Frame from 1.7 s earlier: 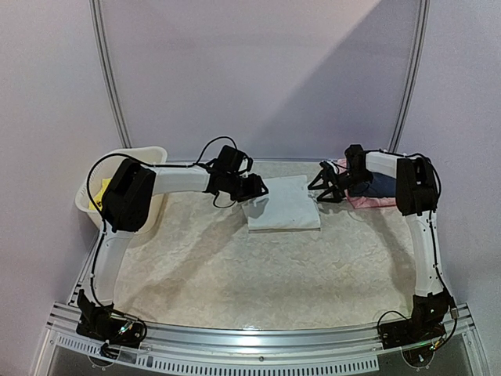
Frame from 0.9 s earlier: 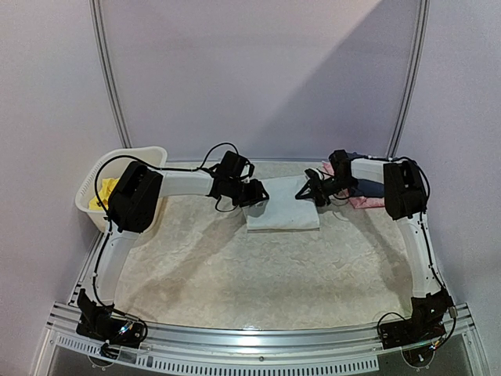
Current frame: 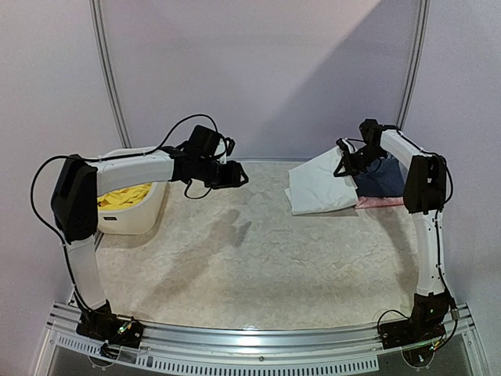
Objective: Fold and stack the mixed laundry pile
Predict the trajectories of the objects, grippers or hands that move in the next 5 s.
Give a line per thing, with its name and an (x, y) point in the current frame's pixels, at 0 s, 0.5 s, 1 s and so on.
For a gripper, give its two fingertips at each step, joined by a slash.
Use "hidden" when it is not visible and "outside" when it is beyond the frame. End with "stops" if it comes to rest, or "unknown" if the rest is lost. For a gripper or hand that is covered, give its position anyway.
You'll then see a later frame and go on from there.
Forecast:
folded white cloth: (322, 186) (348, 171) (363, 162) (368, 154) (370, 156) (372, 163) stops
robot's left gripper: (234, 182)/(247, 180) (231, 190)/(244, 189) (231, 193)/(244, 193) (231, 196)/(244, 195) (234, 196)/(247, 195) (235, 203)/(248, 203) (237, 211)/(250, 211) (214, 183)/(230, 189) (150, 138)/(170, 143) (97, 167)/(116, 168) (101, 180)/(114, 180)
robot's right gripper: (335, 175)/(336, 175) (360, 158)/(361, 159) (377, 151)/(379, 152) (380, 141)/(381, 142) (380, 142)/(381, 142) (386, 161)/(387, 161) (384, 155)/(393, 154) (386, 123)/(406, 121) (368, 156)/(372, 156) (350, 172)/(355, 172) (348, 180)/(354, 180)

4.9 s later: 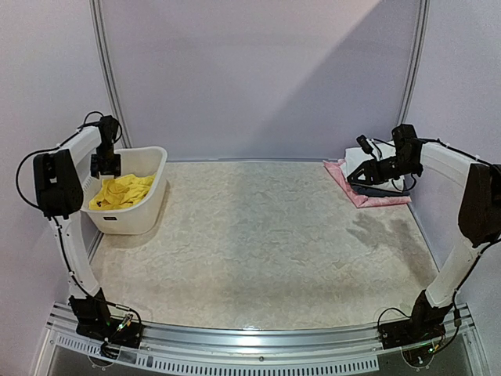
yellow shorts: (122, 194) (124, 177) (139, 155) (176, 130) (207, 199) (213, 230) (212, 230) (213, 231) (230, 226) (276, 248) (304, 270)
robot's left gripper: (99, 178)/(114, 177) (111, 166)/(111, 166) (149, 59)/(149, 59) (223, 30)/(223, 30) (332, 106)/(333, 105) (244, 151)/(262, 154) (225, 210)/(244, 215) (257, 219)/(280, 222) (276, 227)/(276, 227) (356, 222)/(356, 222) (281, 234)/(299, 248)
robot's right gripper: (348, 180)/(354, 180) (348, 179)/(354, 179) (347, 180)/(353, 179) (347, 180)/(353, 179) (348, 180)/(354, 180) (346, 182)/(353, 181) (309, 203)/(315, 199) (325, 196)/(332, 193) (348, 186)/(356, 185) (361, 182)/(368, 182) (368, 208)/(374, 201)

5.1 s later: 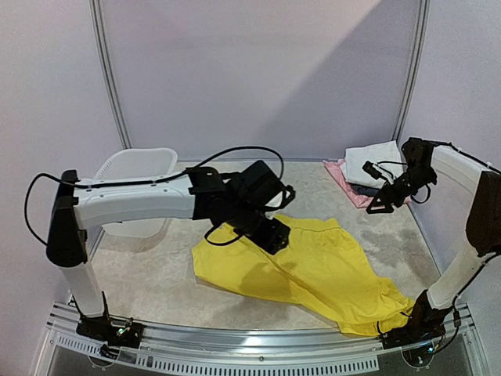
yellow shorts: (304, 270) (304, 270) (304, 270) (339, 250) (339, 242) (320, 235) (299, 226) (282, 220) (282, 219) (280, 217) (277, 213)
robot's left gripper: (266, 231)/(286, 245) (213, 207)/(241, 208) (238, 207)/(266, 209) (268, 229)/(298, 245) (272, 256)/(300, 269) (284, 224)/(285, 224) (247, 142)/(253, 142) (225, 187)/(253, 200) (205, 211)/(229, 225) (205, 226)/(226, 242) (214, 253)/(232, 270)
robot's right gripper: (367, 211)/(373, 204) (335, 207)/(342, 202) (333, 224)/(339, 225) (375, 206)/(376, 207) (374, 199)/(374, 200) (369, 199)/(369, 200) (367, 194)/(367, 194) (365, 176)/(375, 179) (373, 236)/(369, 219) (368, 243)/(360, 228) (360, 200)/(360, 197)

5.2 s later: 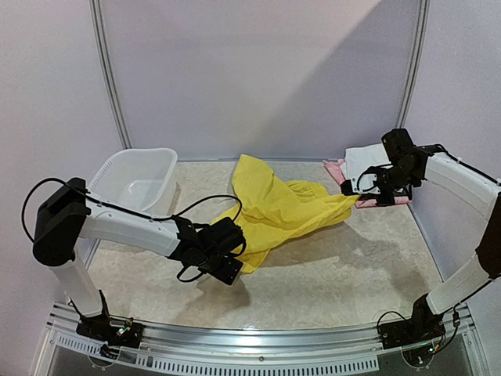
yellow shorts: (276, 211) (270, 199) (265, 181) (262, 166) (264, 163) (264, 163) (271, 206) (276, 219) (280, 231) stops
robot's left gripper: (215, 261)/(236, 273) (235, 246)/(235, 246) (177, 155)/(177, 155) (155, 124)/(155, 124) (140, 94)/(140, 94) (156, 80)/(156, 80) (186, 195)/(186, 195) (212, 223)/(212, 223) (210, 190)/(224, 199) (198, 218)/(216, 216) (207, 226)/(221, 220)
robot's right gripper: (359, 199)/(359, 197) (357, 179)/(357, 177) (357, 129)/(358, 127) (381, 107)/(381, 105) (418, 85)/(418, 82) (391, 80)/(391, 78) (371, 173)/(371, 172) (359, 217)/(360, 216) (353, 215)/(354, 214) stops

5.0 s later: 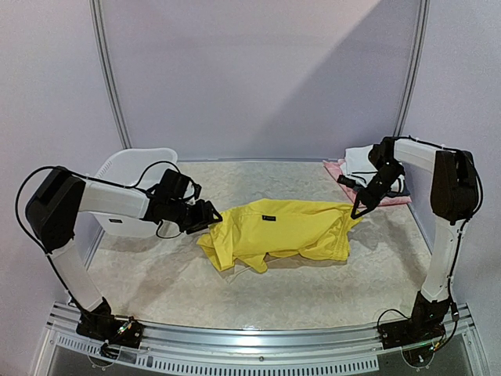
yellow shorts: (280, 231) (280, 231) (280, 231) (280, 230) (276, 190) (272, 149) (268, 153) (269, 204) (277, 272) (282, 254) (285, 247)
robot's left gripper: (208, 226)/(221, 219) (210, 228)/(223, 220) (213, 228)/(221, 222) (218, 222)/(218, 222) (196, 145)/(196, 145) (152, 102)/(152, 102) (92, 74)/(92, 74) (130, 74)/(130, 74) (211, 196)/(211, 196) (204, 171)/(207, 171) (213, 163)/(228, 167)
robot's right gripper: (353, 217)/(354, 217) (353, 217)/(354, 217) (353, 217)/(354, 217) (354, 216)/(354, 215) (368, 150)/(369, 149) (386, 99)/(387, 97) (432, 85)/(432, 82) (404, 109)/(404, 107) (346, 209)/(347, 209) (338, 184)/(342, 182) (350, 195)/(361, 191)

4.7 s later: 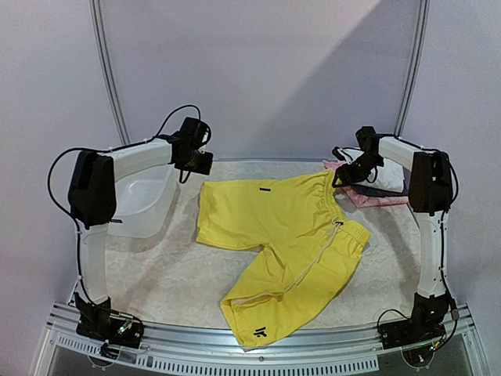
yellow shorts: (284, 246) (285, 248) (285, 249) (289, 253) (290, 255) (282, 254) (268, 253) (265, 253) (273, 248) stops
robot's left gripper: (197, 165)/(209, 167) (228, 202)/(244, 207) (226, 267)/(244, 278) (210, 236)/(231, 246) (221, 223)/(238, 227) (205, 230)/(220, 232) (195, 206)/(212, 211) (209, 222)/(225, 228) (207, 221)/(224, 229) (237, 255)/(252, 275) (237, 262)/(249, 282)
robot's right gripper: (335, 185)/(346, 182) (356, 218)/(366, 212) (363, 244)/(363, 244) (382, 237)/(388, 233) (360, 194)/(366, 190) (337, 205)/(343, 201) (329, 202)/(335, 197) (322, 200)/(326, 197) (330, 200)/(337, 197) (347, 213)/(352, 203) (359, 262)/(363, 252)

